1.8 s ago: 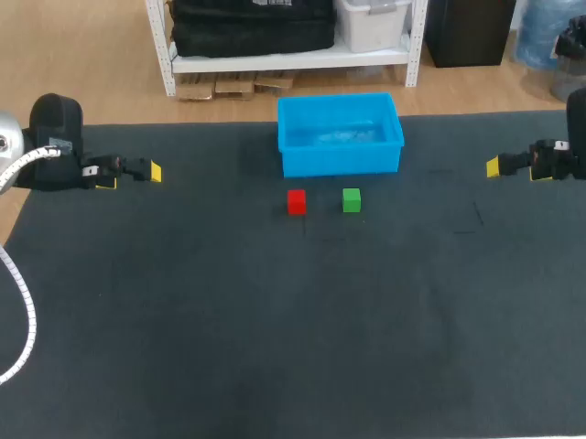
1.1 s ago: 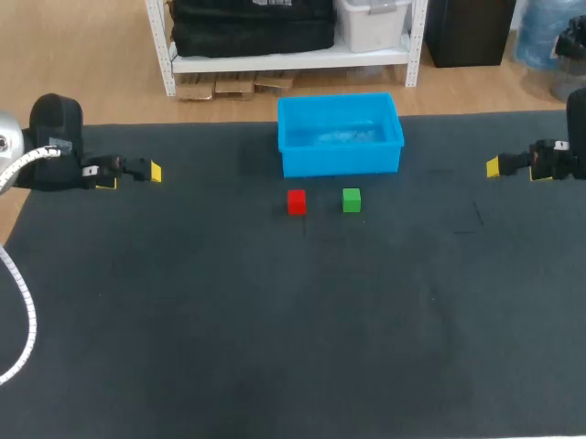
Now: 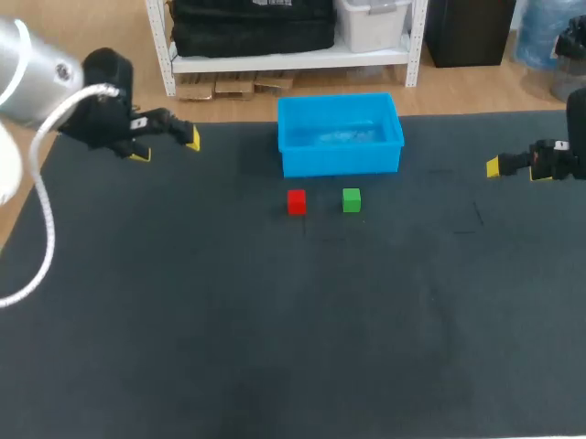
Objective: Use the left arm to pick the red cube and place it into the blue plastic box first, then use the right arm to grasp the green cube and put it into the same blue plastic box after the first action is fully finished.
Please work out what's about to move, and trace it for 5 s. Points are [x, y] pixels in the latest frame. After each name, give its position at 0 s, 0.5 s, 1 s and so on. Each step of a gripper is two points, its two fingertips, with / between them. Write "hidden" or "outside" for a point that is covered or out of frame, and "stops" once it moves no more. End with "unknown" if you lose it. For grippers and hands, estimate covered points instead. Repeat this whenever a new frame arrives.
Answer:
left gripper: [149, 161]/[199, 151] [172, 150]/[226, 142] [199, 140]/[254, 134] [220, 141]/[275, 135] [241, 142]/[296, 137] [255, 148]/[309, 144] [264, 160]/[319, 158] [266, 175]/[319, 173] [264, 191]/[317, 189] [267, 202]/[319, 200] [270, 209]/[320, 206]

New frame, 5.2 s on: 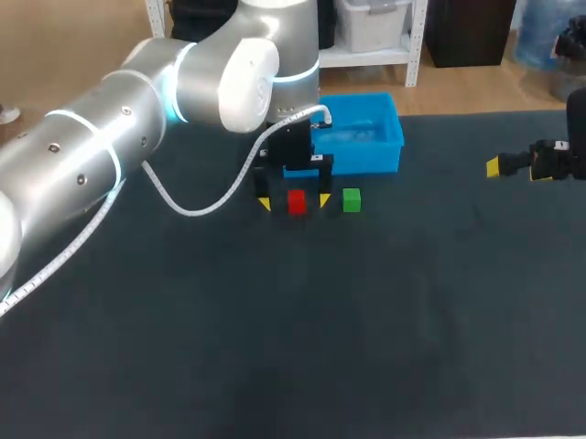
red cube: [297, 202] [295, 202] [294, 202] [292, 197] [290, 188] [283, 168] [275, 148] [275, 126] [283, 106] [292, 92] [302, 85]
left gripper: [270, 211]/[320, 209] [274, 214]/[314, 212] [278, 216]/[307, 215] [280, 212]/[303, 211] [281, 203]/[301, 202] [274, 183]/[294, 183] [267, 163]/[287, 163] [267, 141]/[287, 141] [276, 122]/[297, 122] [285, 108]/[306, 108] [296, 100]/[317, 101]

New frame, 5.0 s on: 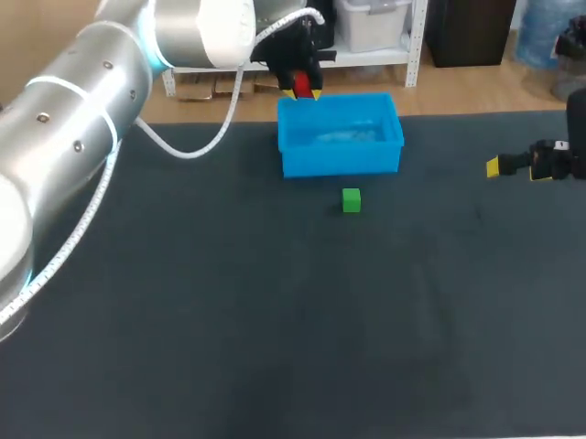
red cube: [302, 85] [306, 86] [308, 96] [309, 110] [313, 140] stops
left gripper: [296, 100]/[317, 101] [300, 100]/[321, 100] [303, 110]/[324, 110] [302, 117]/[323, 116] [296, 120]/[329, 118] [286, 117]/[334, 114] [278, 112]/[326, 111] [267, 112]/[315, 113] [252, 114]/[300, 116] [236, 125]/[281, 127] [224, 132]/[266, 135]

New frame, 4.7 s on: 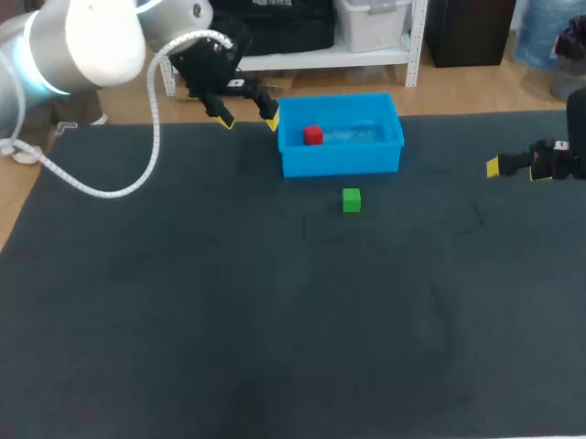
left gripper: [230, 129]/[274, 132] [220, 134]/[261, 138] [209, 138]/[249, 144] [205, 146]/[244, 152] [204, 152]/[243, 158] stops
right gripper: [487, 177]/[531, 180] [487, 177]/[531, 180] [487, 177]/[531, 180] [487, 177]/[531, 180] [487, 177]/[531, 180] [486, 175]/[530, 179] [476, 172]/[520, 177] [443, 169]/[491, 174] [417, 161]/[468, 162] [397, 161]/[448, 160] [375, 152]/[427, 150]

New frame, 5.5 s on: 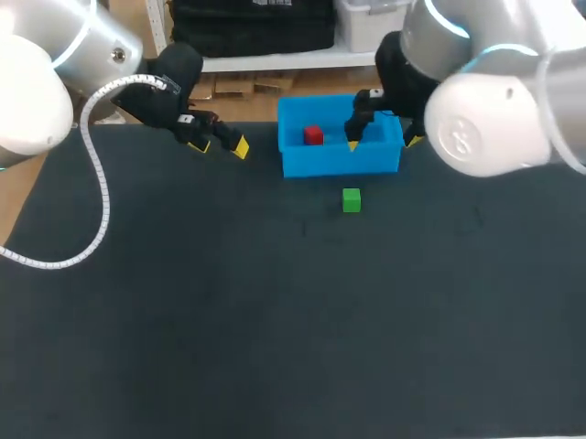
right gripper: [352, 152]/[407, 147] [346, 149]/[401, 144] [339, 149]/[396, 143] [331, 152]/[386, 146] [327, 158]/[381, 153] [329, 172]/[382, 167] [326, 184]/[377, 177] [327, 191]/[377, 185] [328, 196]/[378, 192] [329, 204]/[378, 201] [329, 210]/[378, 207]

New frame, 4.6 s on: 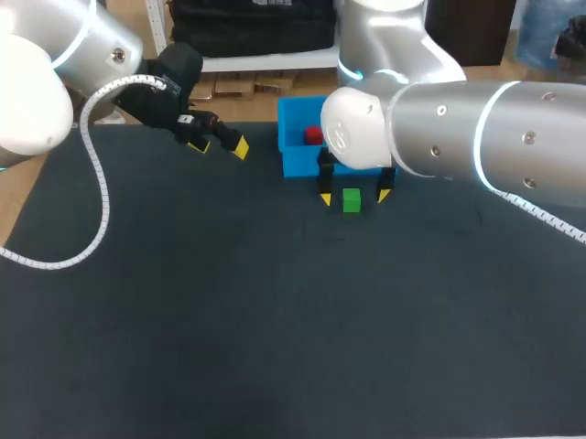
green cube: [352, 200] [352, 200] [352, 200] [354, 199] [353, 187] [358, 169] [362, 151] [366, 131] [369, 109] [368, 83] [365, 68]
right gripper: [329, 206]/[378, 203] [329, 211]/[378, 208] [339, 212]/[365, 209] [344, 211]/[363, 209] [342, 198]/[363, 197] [346, 181]/[367, 179] [350, 163]/[371, 161] [354, 144]/[375, 141] [357, 122]/[378, 119] [356, 95]/[378, 93] [353, 79]/[375, 77]

